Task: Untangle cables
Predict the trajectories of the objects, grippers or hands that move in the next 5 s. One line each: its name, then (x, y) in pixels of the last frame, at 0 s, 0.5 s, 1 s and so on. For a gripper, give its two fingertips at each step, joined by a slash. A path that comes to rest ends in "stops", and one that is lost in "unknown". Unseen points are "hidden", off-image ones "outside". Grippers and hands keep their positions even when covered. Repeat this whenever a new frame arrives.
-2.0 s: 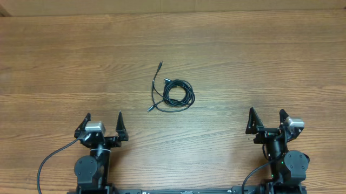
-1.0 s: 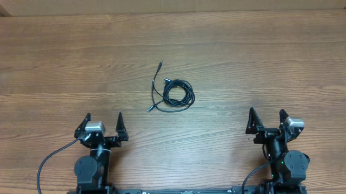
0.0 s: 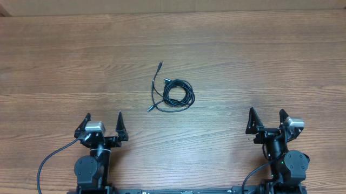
short black cable: (174, 94) (174, 94) (174, 94) (174, 94) (174, 94) (174, 94) (174, 94) (174, 94) (175, 94) (184, 94) (196, 93)
black cable with large USB plug: (175, 93) (175, 93) (175, 93) (175, 93) (175, 93) (175, 93) (175, 93) (175, 93) (176, 93) (184, 93) (196, 92)
thin black cable with small plugs: (172, 93) (172, 93) (172, 93) (172, 93) (172, 93) (172, 93) (172, 93) (172, 93) (173, 94) (181, 95) (193, 95)
robot's left gripper: (91, 114)/(120, 113) (91, 114)/(120, 113) (91, 118)/(120, 116) (88, 117)/(118, 115) (88, 107)/(119, 105) (104, 79)/(132, 80) (140, 70)/(167, 77) (155, 82)/(175, 87) (164, 92)/(177, 96) (171, 95)/(171, 95) (189, 81)/(189, 81)
robot's right gripper: (253, 109)/(280, 110) (253, 109)/(280, 110) (253, 111)/(278, 113) (255, 109)/(282, 113) (254, 104)/(281, 111) (247, 93)/(273, 100) (247, 93)/(273, 100) (247, 93)/(273, 100) (247, 93)/(273, 100) (247, 93)/(272, 100) (239, 89)/(259, 95)

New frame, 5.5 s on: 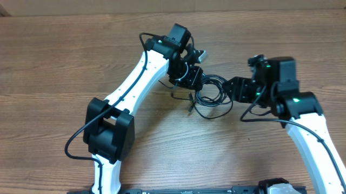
short black cable: (207, 93) (208, 94) (207, 94) (203, 85) (198, 72) (164, 93) (169, 111) (169, 111) (169, 111) (171, 108) (189, 89)
black cable with large USB plug: (207, 91) (208, 93) (206, 93) (202, 83) (196, 70) (162, 91) (166, 110) (166, 110) (166, 110) (169, 107) (188, 87)
thin black cable with small plugs: (204, 96) (205, 98) (204, 99) (202, 89) (200, 75) (166, 97) (164, 114) (164, 114) (164, 114) (167, 111) (189, 92)
robot's left gripper: (201, 88)/(201, 88) (203, 89)/(203, 89) (201, 84)/(201, 84) (172, 77)/(172, 77) (184, 59)/(184, 59) (173, 66)/(190, 72) (134, 74)/(157, 74) (147, 91)/(161, 94) (150, 98)/(161, 100) (155, 104)/(155, 104) (173, 77)/(174, 77)
robot's right gripper: (223, 86)/(237, 88) (219, 96)/(224, 96) (218, 95)/(219, 95) (251, 75)/(251, 75) (249, 77)/(262, 81) (248, 78)/(263, 82) (247, 80)/(265, 84) (247, 80)/(265, 85) (247, 80)/(265, 85) (247, 81)/(265, 86) (239, 81)/(260, 86)

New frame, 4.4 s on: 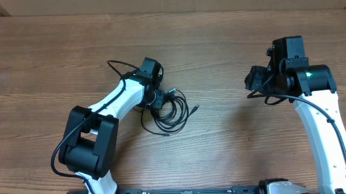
short black cable: (169, 111) (186, 92) (203, 84) (210, 88) (250, 90) (243, 94) (223, 99) (221, 101) (223, 104) (224, 107) (219, 89)
black cable with large USB plug: (166, 110) (185, 90) (202, 82) (210, 85) (248, 89) (240, 93) (218, 98) (215, 99) (218, 102) (217, 104) (198, 86)
thin black cable with small plugs: (164, 114) (186, 95) (203, 90) (208, 94) (245, 93) (237, 97) (215, 102) (212, 103) (216, 106) (219, 107) (207, 91)
robot's left gripper: (154, 104)/(155, 104) (170, 84)/(170, 84) (191, 70)/(191, 70) (200, 71)/(201, 71) (163, 65)/(164, 65) (144, 59)/(144, 59) (154, 66)/(168, 67) (186, 75)/(205, 82) (198, 81)/(215, 89) (216, 87)/(221, 90) (195, 82)/(195, 82)
robot's right gripper: (247, 81)/(265, 86) (242, 81)/(263, 86) (222, 79)/(240, 81) (224, 83)/(224, 83) (268, 89)/(268, 89) (217, 89)/(217, 89) (227, 86)/(227, 86) (226, 89)/(226, 89) (226, 86)/(226, 86) (222, 87)/(222, 87) (251, 89)/(251, 89)

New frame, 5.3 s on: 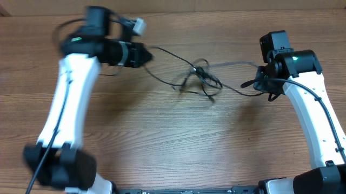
short black cable: (216, 78) (222, 74) (238, 83) (206, 107) (202, 110) (202, 110) (201, 110) (195, 104) (179, 94) (187, 82) (199, 72)
black cable with large USB plug: (187, 74) (169, 74) (184, 81) (174, 96) (178, 105) (180, 104) (179, 100) (176, 95) (167, 90) (177, 84) (189, 79)
thin black cable with small plugs: (199, 81) (198, 84) (218, 89) (200, 112) (195, 111) (195, 111) (194, 110) (188, 105) (171, 99) (175, 93) (182, 87)
robot's left gripper: (150, 57)/(151, 57) (96, 57)/(96, 57) (74, 65)/(75, 65) (112, 53)/(131, 47) (147, 70)/(167, 70) (179, 101)/(197, 113) (176, 118)/(190, 130) (178, 121)/(178, 121) (168, 91)/(168, 91) (180, 68)/(180, 68) (195, 56)/(195, 57)
robot's right gripper: (271, 87)/(271, 87) (299, 65)/(299, 65) (340, 45)/(340, 45) (270, 41)/(270, 41) (258, 58)/(276, 60) (268, 63)/(293, 73) (287, 70)/(310, 84) (286, 70)/(309, 84) (280, 68)/(304, 81) (224, 73)/(248, 70) (202, 61)/(218, 62)

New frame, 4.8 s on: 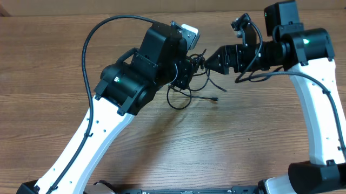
short black cable: (196, 75) (203, 67) (208, 66) (222, 73) (217, 82) (207, 87) (204, 88) (202, 90) (202, 91) (202, 92) (201, 87)
black cable with large USB plug: (187, 81) (194, 75) (198, 77) (181, 75) (170, 75) (132, 81) (131, 93) (128, 98) stops
thin black cable with small plugs: (181, 89) (184, 85) (181, 87) (170, 94) (170, 100) (161, 103) stops
robot's left gripper: (189, 62)/(189, 62) (200, 54)/(200, 54) (203, 54)/(203, 54) (139, 56)/(139, 56) (125, 53)/(125, 53) (117, 30)/(117, 30) (125, 66)/(126, 66) (129, 83)/(142, 82) (115, 77)/(140, 75) (111, 74)/(138, 72) (111, 74)/(138, 72)
robot's right gripper: (208, 66)/(227, 63) (200, 60)/(213, 62) (207, 57)/(207, 57) (256, 62)/(256, 62) (256, 63)/(268, 65) (242, 64)/(266, 66) (218, 71)/(243, 71) (192, 81)/(212, 78) (184, 86)/(202, 83) (190, 94)/(191, 94) (199, 67)/(199, 67)

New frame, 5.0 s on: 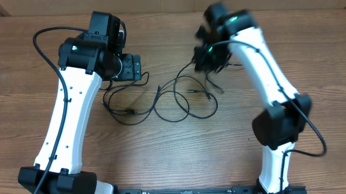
short black cable: (201, 87) (256, 87) (311, 86) (329, 90) (323, 90) (320, 88) (317, 91) stops
black cable with large USB plug: (129, 98) (128, 99) (128, 100) (128, 100) (128, 100) (128, 100) (128, 100) (128, 100) (128, 100) (127, 99) (137, 95)
robot's left gripper: (111, 74)/(138, 72) (111, 74)/(138, 72) (111, 74)/(138, 72) (111, 74)/(138, 72) (111, 74)/(138, 72) (113, 69)/(137, 68) (74, 77)/(104, 68) (59, 87)/(88, 73) stops
robot's right gripper: (199, 67)/(199, 67) outside outside outside outside (291, 32)/(316, 44) (200, 49)/(224, 53) (143, 68)/(165, 78) (129, 72)/(148, 87) (138, 78)/(139, 79) (201, 59)/(201, 59)

